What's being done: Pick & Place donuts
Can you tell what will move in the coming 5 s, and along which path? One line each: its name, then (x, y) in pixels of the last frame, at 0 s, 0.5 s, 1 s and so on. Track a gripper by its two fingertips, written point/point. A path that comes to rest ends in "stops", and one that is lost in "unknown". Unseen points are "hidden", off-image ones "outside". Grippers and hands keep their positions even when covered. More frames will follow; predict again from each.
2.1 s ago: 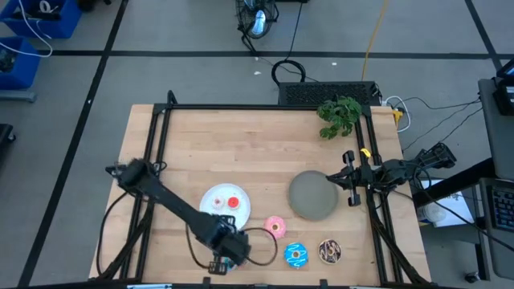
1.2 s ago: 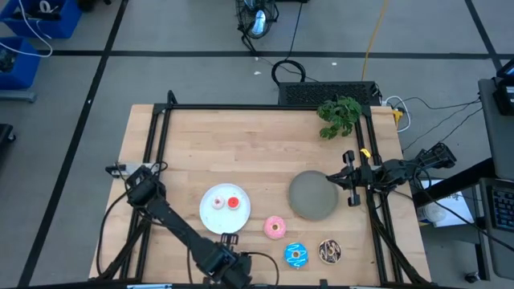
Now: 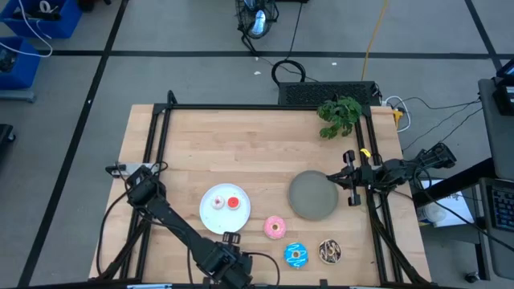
robot's left gripper: (235, 257)/(232, 269) (235, 254)/(231, 274) (234, 253)/(230, 273) (233, 252)/(230, 273) (232, 254)/(229, 273) (231, 258)/(230, 267) (232, 260)/(231, 267) (236, 255)/(235, 263) (234, 246)/(234, 254) (230, 245)/(229, 252) (231, 224)/(231, 232)

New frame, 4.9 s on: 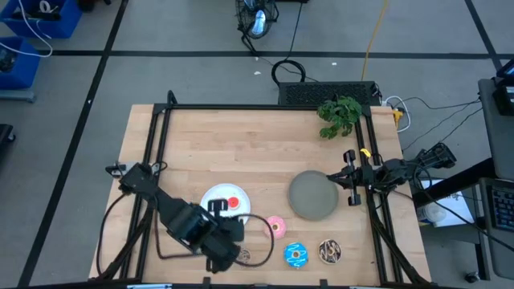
robot's left gripper: (231, 232)/(231, 240) (219, 207)/(220, 214) (221, 215)/(222, 222) (218, 215)/(219, 221) (217, 216)/(218, 221) (216, 215)/(217, 221) (214, 214)/(215, 220) (212, 213)/(215, 223) (217, 212)/(221, 226) (216, 214)/(219, 230) (217, 218)/(219, 227)

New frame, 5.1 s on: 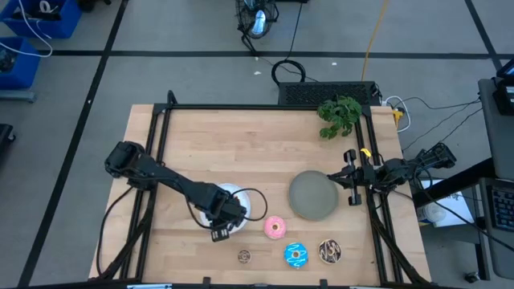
robot's left gripper: (218, 217)/(220, 225) (221, 217)/(221, 218) (223, 213)/(223, 214) (226, 209)/(226, 209) (230, 207)/(230, 207) (238, 218)/(238, 219) (238, 226)/(238, 226) (243, 240)/(243, 241) (251, 252)/(250, 253) (254, 250)/(252, 257) (255, 252)/(251, 268)

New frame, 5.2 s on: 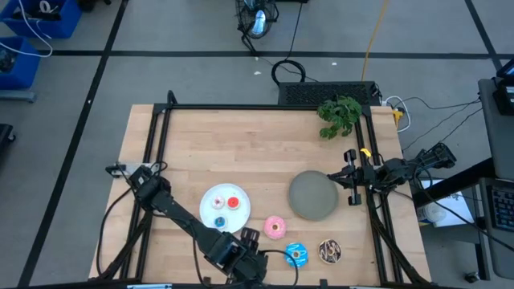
robot's left gripper: (256, 255)/(251, 272) (254, 255)/(249, 272) (250, 254)/(245, 269) (250, 250)/(245, 265) (248, 253)/(242, 268) (245, 251)/(240, 266) (246, 256)/(243, 265) (242, 243)/(239, 252) (240, 227)/(238, 237) (239, 199)/(238, 208) (236, 212)/(235, 220)

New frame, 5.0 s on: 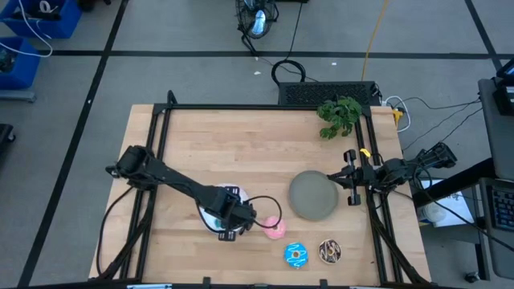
robot's left gripper: (236, 212)/(235, 220) (238, 212)/(238, 220) (235, 211)/(234, 224) (233, 204)/(231, 219) (219, 185)/(219, 185) (210, 175)/(210, 175) (212, 173)/(212, 173) (209, 160)/(209, 161) stops
robot's right gripper: (328, 177)/(328, 177) (328, 177)/(328, 177) (328, 177)/(328, 177) (328, 177)/(328, 177) (328, 177)/(328, 177) (328, 177)/(328, 177) (324, 177)/(324, 177) (305, 176)/(305, 176) (304, 217)/(304, 217) (332, 239)/(332, 239) (329, 245)/(329, 244)

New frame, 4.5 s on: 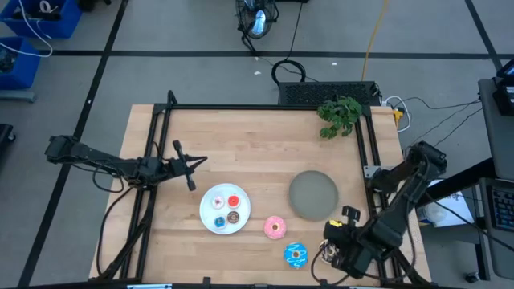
robot's right gripper: (332, 239)/(332, 239) (329, 245)/(329, 244) (330, 252)/(331, 240) (331, 252)/(332, 238) (331, 252)/(332, 240) (331, 247)/(331, 244) (322, 218)/(322, 217) (310, 185)/(310, 184) (308, 176)/(308, 175) (315, 181)/(315, 180) (313, 181)/(314, 177)

